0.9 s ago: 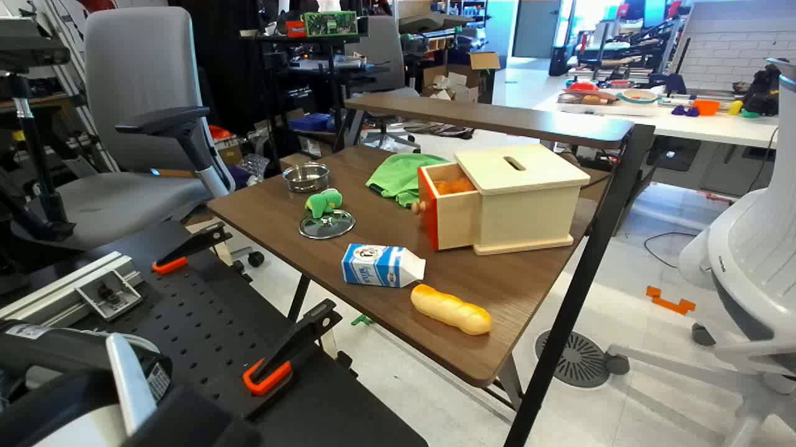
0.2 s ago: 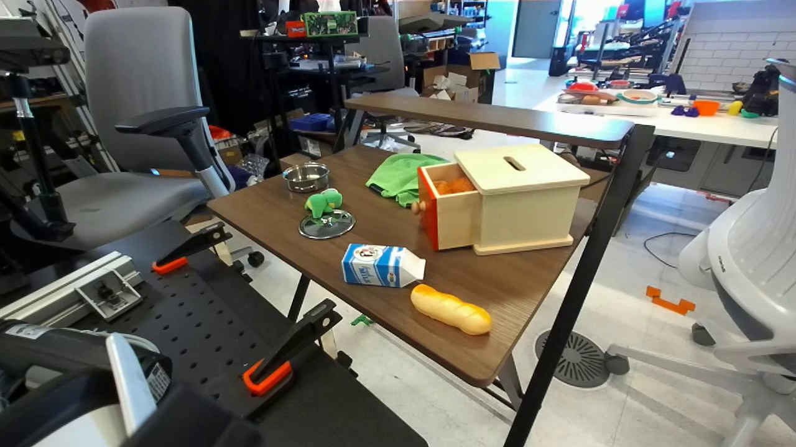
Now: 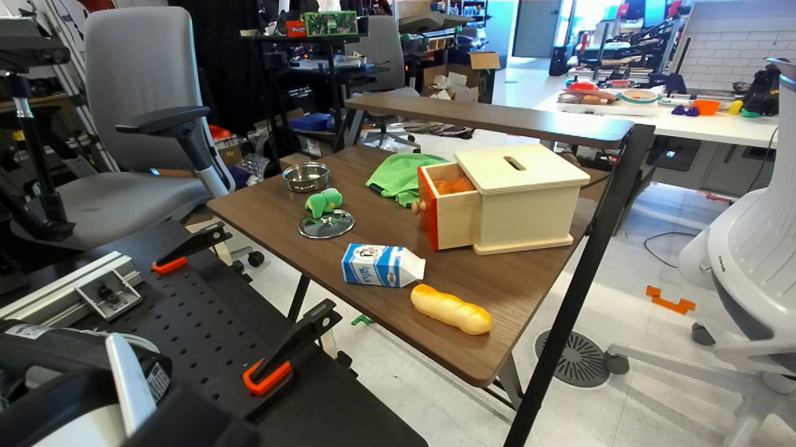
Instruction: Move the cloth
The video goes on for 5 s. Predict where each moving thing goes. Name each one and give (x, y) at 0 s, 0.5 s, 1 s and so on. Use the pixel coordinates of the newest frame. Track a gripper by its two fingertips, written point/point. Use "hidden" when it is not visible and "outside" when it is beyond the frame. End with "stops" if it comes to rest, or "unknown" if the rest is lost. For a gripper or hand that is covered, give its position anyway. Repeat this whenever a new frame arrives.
green cloth: (408, 178) (408, 178) (408, 178) (408, 178) (408, 178) (408, 178) (407, 178) (405, 178) (398, 177) (387, 174) (376, 172)
gripper: outside (264, 61)/(273, 57) (343, 111)/(351, 99) (372, 144)/(384, 131) (396, 165)/(407, 151) (414, 181)/(424, 166) (417, 191)/(427, 175) (412, 201)/(423, 185) (402, 199)/(411, 183) (374, 194)/(381, 180) (354, 191)/(359, 178)

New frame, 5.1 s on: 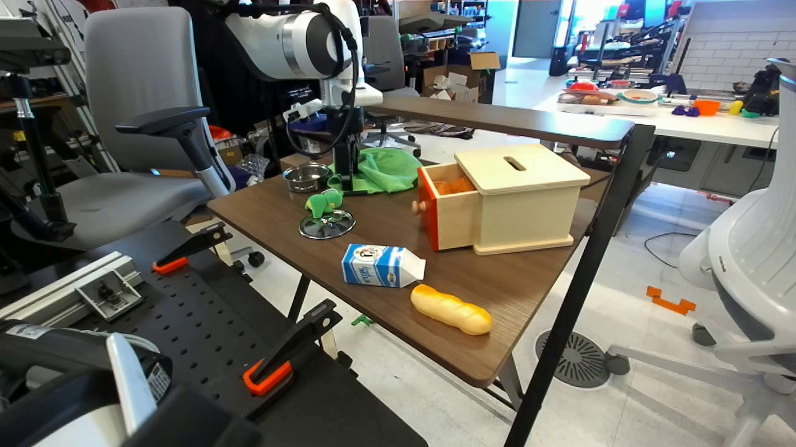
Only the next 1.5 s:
gripper: (348, 190)/(354, 177) (334, 187)/(339, 175) (341, 189)/(346, 178) (354, 169)/(360, 161)

